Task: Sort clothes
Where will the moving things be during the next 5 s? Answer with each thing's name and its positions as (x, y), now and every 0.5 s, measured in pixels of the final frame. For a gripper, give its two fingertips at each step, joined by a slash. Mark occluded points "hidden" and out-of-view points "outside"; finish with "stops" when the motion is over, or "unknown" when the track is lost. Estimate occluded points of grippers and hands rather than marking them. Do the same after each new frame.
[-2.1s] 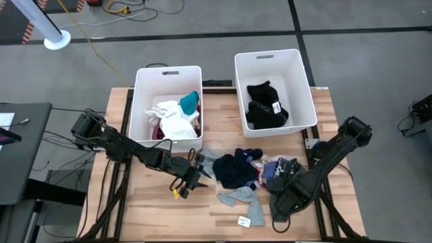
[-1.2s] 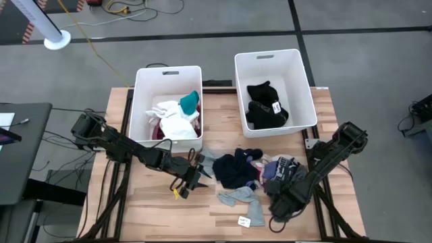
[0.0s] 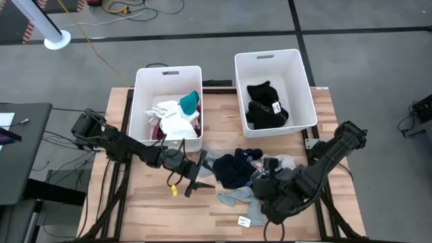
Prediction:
dark grey lettered underwear: (270, 184) (255, 177) (241, 169) (237, 167) (239, 169) (241, 171) (237, 169) (228, 167) (222, 165) (216, 161) (212, 159)
robot's left gripper: (220, 176)/(215, 187) (222, 168)/(218, 182) (224, 155)/(222, 169) (224, 151)/(223, 165) (225, 160)/(225, 164) (232, 162)/(232, 162) (234, 158)/(234, 158) (230, 161)/(230, 161) (224, 156)/(224, 156) (219, 153)/(219, 153) (215, 151)/(215, 151)
robot's right gripper: (253, 179)/(253, 179) (237, 163)/(237, 163) (221, 147)/(221, 147) (212, 138)/(212, 138) (213, 146)/(213, 146) (224, 177)/(224, 175) (245, 186)/(244, 183) (242, 174)/(246, 160) (235, 174)/(241, 161) (222, 161)/(228, 149) (207, 162)/(211, 149)

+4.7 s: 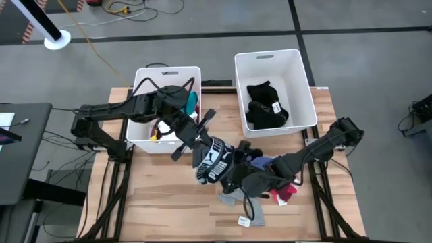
dark grey lettered underwear: (214, 161) (211, 159) (218, 144) (233, 123) (254, 95) (271, 87) (274, 88) (274, 96) (273, 99) (271, 101) (271, 103)
robot's left gripper: (217, 153)/(217, 153) (214, 151)/(214, 151) (215, 133)/(212, 137) (213, 117)/(209, 126) (209, 125)/(205, 134) (205, 148)/(198, 156) (196, 167)/(188, 174) (188, 183)/(181, 189) (186, 191)/(178, 197) stops
robot's right gripper: (214, 162)/(219, 148) (207, 155)/(209, 150) (218, 136)/(218, 136) (243, 109)/(243, 109) (265, 81)/(265, 81) (281, 74)/(281, 74) (285, 75)/(285, 75) (283, 82)/(283, 82) (280, 90)/(281, 90) (274, 97)/(274, 97) (273, 103)/(273, 103)

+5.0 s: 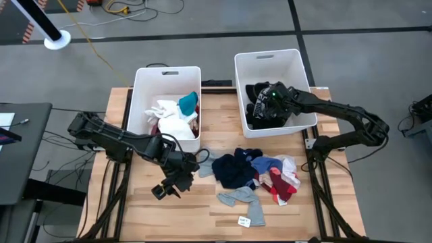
robot's left gripper: (188, 191)/(180, 197) (188, 191)/(180, 197) (189, 191)/(180, 198) (189, 191)/(181, 198) (192, 193)/(184, 199) (197, 192)/(190, 198) (207, 187)/(200, 194) (213, 191)/(207, 197) (225, 179)/(220, 185) (226, 175)/(224, 179) (228, 178)/(228, 178)
robot's right gripper: (273, 103)/(273, 103) (267, 103)/(272, 98) (266, 98)/(272, 91) (265, 96)/(269, 91) (267, 106)/(271, 103) (265, 102)/(269, 99) (261, 91)/(265, 87) (265, 92)/(269, 88) (261, 113)/(264, 108) (258, 142)/(260, 136) (260, 180)/(260, 173)

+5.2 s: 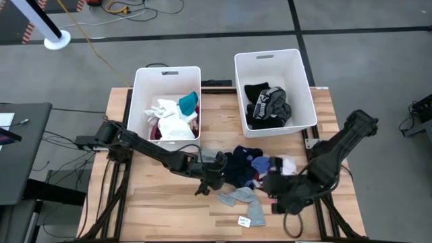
navy underwear: (239, 167) (231, 170) (225, 173) (217, 175) (215, 179) (213, 180) (213, 177) (221, 162) (239, 128) (257, 95) (261, 87)
grey socks with tag: (244, 204) (235, 210) stops
robot's left gripper: (228, 176)/(228, 176) (222, 171)/(222, 171) (220, 167)/(220, 167) (217, 163)/(217, 163) (215, 172)/(215, 172) (213, 176)/(213, 177) (212, 177)/(212, 177) (207, 165)/(203, 172) (198, 166)/(193, 174) (194, 176)/(189, 184) (196, 180)/(191, 188)
robot's right gripper: (257, 187)/(257, 180) (244, 190)/(246, 177) (234, 184)/(237, 171) (231, 180)/(235, 168) (218, 181)/(222, 167) (205, 178)/(207, 165) (205, 171)/(205, 171) (216, 159)/(216, 158) (237, 128)/(237, 128) (264, 80)/(264, 80) (269, 65)/(269, 65)

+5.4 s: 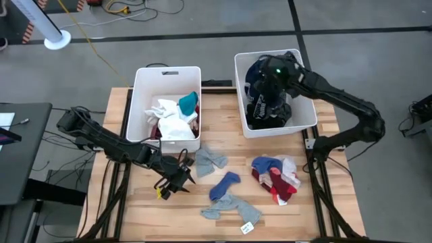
dark grey lettered underwear: (272, 105) (272, 106) (272, 107) (273, 109) (273, 110) (273, 110) (273, 110) (274, 111) (275, 113) (275, 113) (277, 122)
navy underwear: (263, 81) (262, 90) (262, 94) (263, 96) (263, 97) (263, 97) (263, 97) (263, 98) (262, 100) (262, 101) (263, 107)
white plastic bin: (275, 93) (275, 93) (275, 93) (275, 93) (275, 93) (275, 93) (275, 93) (275, 93) (275, 95) (275, 95) (277, 102)
robot's right gripper: (265, 65)/(265, 65) (261, 80)/(261, 80) (261, 87)/(261, 87) (262, 98)/(265, 96) (262, 86)/(268, 81) (264, 86)/(270, 80) (260, 92)/(265, 88) (261, 103)/(264, 100) (263, 102)/(267, 98) (277, 107)/(281, 103) (280, 126)/(283, 122)

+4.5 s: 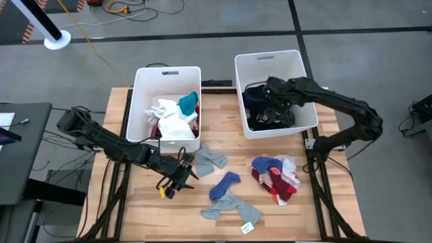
dark grey lettered underwear: (275, 113) (277, 122) (276, 130) stops
navy underwear: (262, 101) (263, 107) (265, 118) stops
plain grey sock: (210, 161) (210, 161) (210, 161) (210, 161) (210, 161) (210, 161) (210, 161) (204, 175) (205, 178) stops
white plastic bin: (275, 95) (277, 102) (278, 114) stops
robot's left gripper: (199, 180)/(194, 188) (199, 180)/(194, 188) (200, 177)/(196, 185) (203, 164)/(200, 172) (210, 164)/(207, 171) (206, 172)/(202, 178) (201, 181)/(200, 182) (199, 194)/(199, 194) (201, 194)/(196, 198) (203, 188)/(198, 194) (202, 182)/(197, 190)
robot's right gripper: (277, 107)/(281, 103) (280, 126)/(283, 122) (277, 120)/(281, 116) (264, 114)/(267, 108) (257, 154)/(258, 146) (250, 174)/(250, 167) (249, 181)/(249, 174) stops

